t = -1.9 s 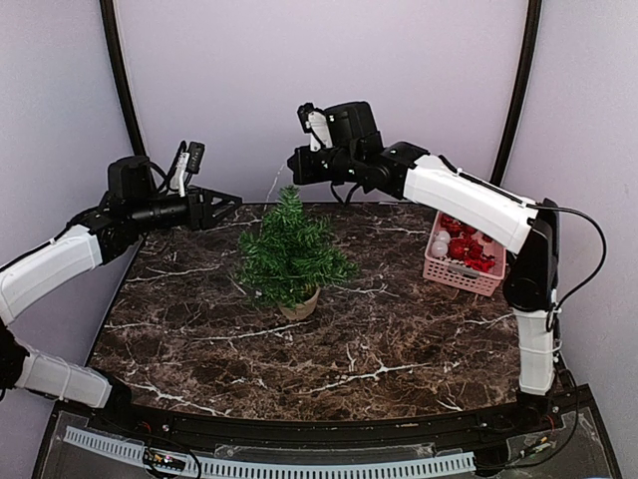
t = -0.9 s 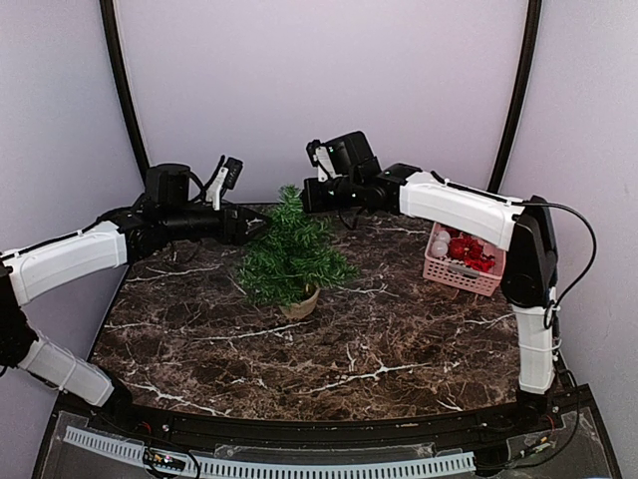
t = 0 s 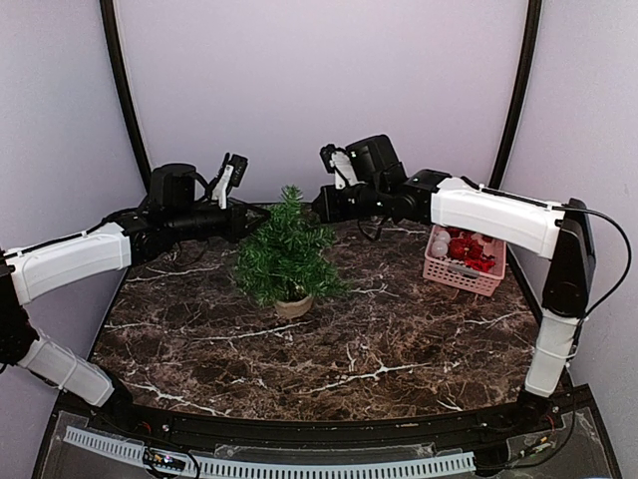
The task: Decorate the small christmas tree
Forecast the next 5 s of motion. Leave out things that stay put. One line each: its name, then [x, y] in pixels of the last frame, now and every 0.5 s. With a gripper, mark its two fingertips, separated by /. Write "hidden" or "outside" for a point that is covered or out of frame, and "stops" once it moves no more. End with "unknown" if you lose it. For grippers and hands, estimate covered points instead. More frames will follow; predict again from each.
robot's left gripper: [267, 214]/[269, 215] [265, 212]/[266, 213] [263, 213]/[264, 213] [262, 217]/[263, 217] [253, 218]/[264, 223] [240, 211]/[260, 220] [229, 218]/[254, 223] [195, 214]/[220, 212] [166, 219]/[191, 215] [153, 225]/[180, 222] [154, 227]/[181, 224]
robot's right gripper: [313, 207]/[313, 207] [308, 218]/[308, 218] [316, 247]/[316, 247] [310, 259]/[310, 259] [310, 260]/[319, 259] [311, 248]/[336, 247] [332, 222]/[368, 222] [374, 209]/[412, 214] [426, 219]/[460, 229] [456, 235]/[481, 243] [457, 236]/[475, 241]

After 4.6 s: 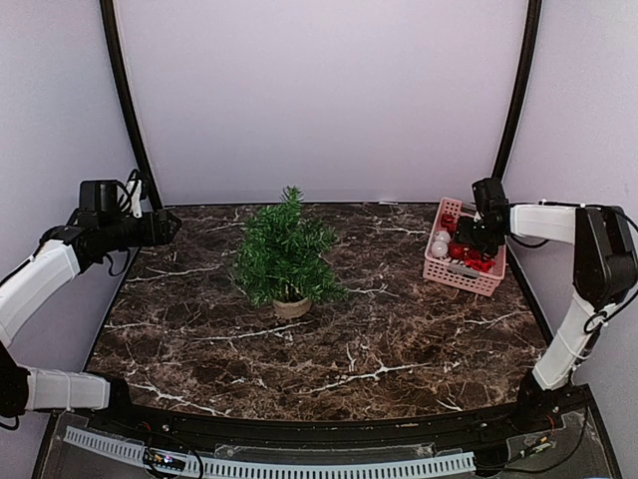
pink ornament basket: [466, 249] [466, 249] [463, 249] [459, 249] [451, 256] [447, 270] [446, 279] stops
robot's right gripper: [457, 237]/[481, 245] [464, 236]/[479, 241] [479, 243]/[491, 247] [449, 245]/[460, 249] [429, 262]/[445, 267] [421, 282]/[439, 287] [423, 290]/[443, 297] [432, 234]/[455, 241] [437, 244]/[456, 247] [448, 251]/[465, 253] [451, 249]/[466, 250]

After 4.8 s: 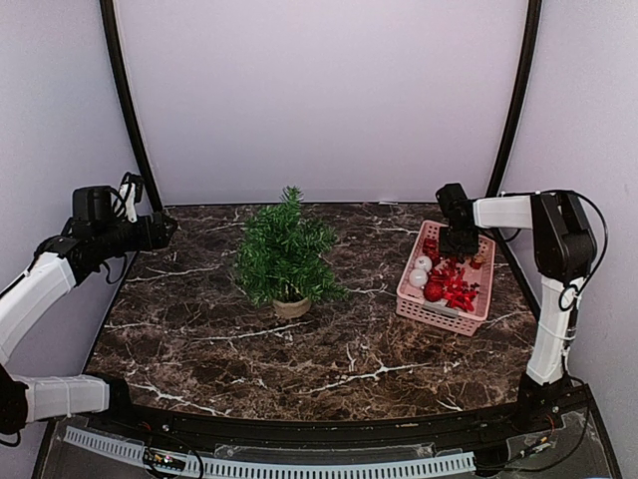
red glitter ball ornament: [456, 254] [457, 256] [442, 247] [420, 234] [396, 224] [368, 216] [340, 209] [330, 208] stops
robot's left gripper: [149, 226]/[176, 224] [149, 227]/[176, 224] [161, 220]/[185, 221] [219, 213]/[235, 223] [261, 222]/[274, 239] [289, 225]/[296, 247] [311, 222]/[319, 244] [293, 212]/[302, 218] [302, 214]/[311, 205] [308, 208]/[312, 201] [278, 201]/[286, 193]
robot's right gripper: [451, 250]/[466, 250] [452, 251]/[466, 252] [454, 233]/[468, 237] [429, 227]/[441, 232] [376, 211]/[387, 215] [338, 197]/[346, 200] [331, 199]/[335, 201] [334, 202]/[337, 203] [332, 208]/[334, 208] [332, 207]/[333, 207] [332, 203]/[332, 202]

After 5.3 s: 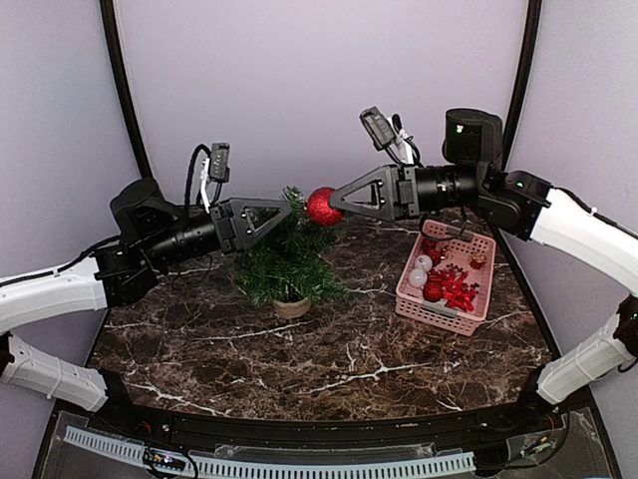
red glitter ball ornament: [324, 207] [323, 208] [323, 210] [308, 232] [298, 245] [290, 252] [272, 249] [280, 245] [293, 241] [304, 244] [316, 255]
robot's left gripper: [283, 205]/[289, 207] [305, 202]/[302, 202] [303, 194]/[300, 193] [300, 193]/[300, 193] [281, 197]/[281, 198] [279, 203]/[279, 203] [279, 204]/[279, 205] [279, 205]/[280, 205] [274, 205]/[274, 205] [280, 217]/[281, 218] [274, 225]/[282, 229]
robot's right gripper: [331, 203]/[330, 202] [330, 204]/[329, 203] [330, 206]/[328, 204] [329, 213]/[329, 211] [336, 237]/[335, 234] [291, 242]/[297, 230] [268, 245]/[277, 230] [265, 250]/[269, 239] [268, 247]/[272, 239] [282, 253]/[295, 246] [304, 256]/[319, 246]

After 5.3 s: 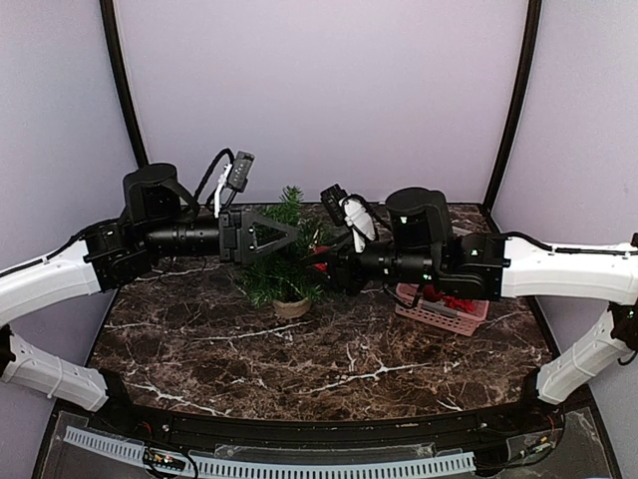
red glitter ball ornament: [322, 260] [321, 269] [320, 273] [315, 281] [308, 290] [302, 290] [300, 274] [299, 263] [300, 257] [298, 259] [293, 236]
robot's left gripper: [289, 231]/[296, 235] [303, 240]/[309, 243] [312, 241]/[314, 242] [313, 241]/[313, 241] [295, 265]/[295, 265] [280, 260]/[280, 260] [287, 246]/[287, 246] [290, 233]/[291, 233] [291, 231]/[292, 232] [295, 233]/[295, 233] [294, 190]/[294, 190]
robot's right gripper: [301, 265]/[316, 253] [299, 278]/[311, 265] [299, 281]/[311, 267] [300, 278]/[313, 265] [289, 288]/[301, 279] [281, 296]/[293, 289] [281, 275]/[293, 271] [283, 263]/[296, 261] [285, 257]/[298, 257] [304, 268]/[322, 266] [339, 231]/[346, 230]

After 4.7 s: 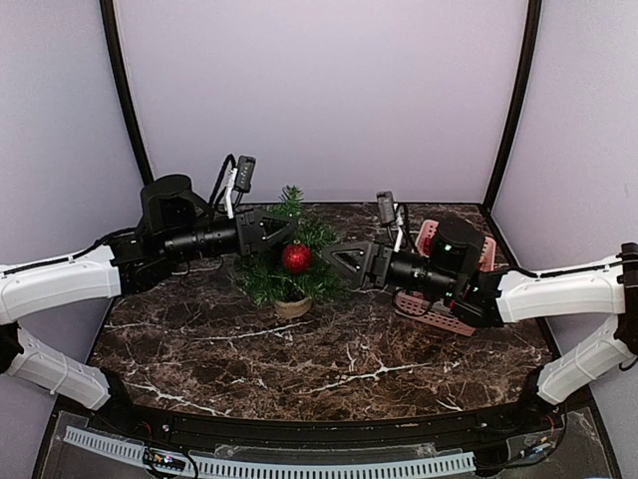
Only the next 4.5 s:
red glitter ball ornament: [296, 257] [291, 217] [304, 207] [313, 209] [315, 213] [315, 222] [314, 237] [312, 252] [311, 267] [310, 281]
robot's left gripper: [296, 223]/[297, 223] [291, 176]/[291, 176] [306, 167]/[306, 167] [314, 169]/[315, 169] [316, 173]/[316, 173] [316, 176]/[316, 175] [310, 186]/[311, 186] [307, 214]/[307, 214] [287, 226]/[296, 226] [270, 241]/[282, 239]
robot's right gripper: [324, 252]/[338, 250] [334, 228]/[338, 226] [305, 215]/[311, 213] [291, 216]/[298, 214] [293, 217]/[302, 214] [295, 215]/[304, 211] [295, 226]/[304, 223] [293, 250]/[303, 248] [288, 261]/[298, 260] [291, 285]/[301, 280]

